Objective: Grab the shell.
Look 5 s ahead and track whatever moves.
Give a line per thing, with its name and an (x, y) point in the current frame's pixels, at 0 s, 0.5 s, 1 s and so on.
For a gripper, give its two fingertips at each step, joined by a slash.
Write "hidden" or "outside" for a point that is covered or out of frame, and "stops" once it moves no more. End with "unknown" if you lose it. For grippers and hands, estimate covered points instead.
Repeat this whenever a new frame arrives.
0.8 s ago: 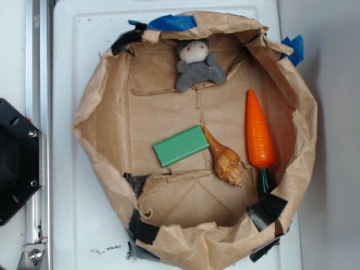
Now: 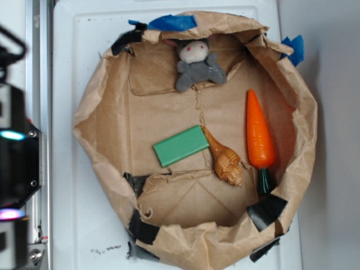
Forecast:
brown conch shell: (225, 160) (225, 160) (225, 160) (225, 160) (225, 160) (223, 169) (222, 176) (222, 180) (222, 183) (226, 179) (237, 145)
green rectangular block: (181, 146) (181, 146) (181, 146) (181, 146) (181, 146) (179, 146) (174, 146) (165, 146) (156, 146) stops
robot's right gripper: (23, 124)/(23, 220) (151, 83)/(150, 167) (222, 100)/(203, 165) (223, 109)/(202, 160) (254, 124)/(233, 170) (253, 144)/(230, 188) (224, 164)/(196, 206) (216, 164)/(190, 205) (212, 174)/(196, 201) (210, 180)/(200, 200) (217, 137)/(215, 162)

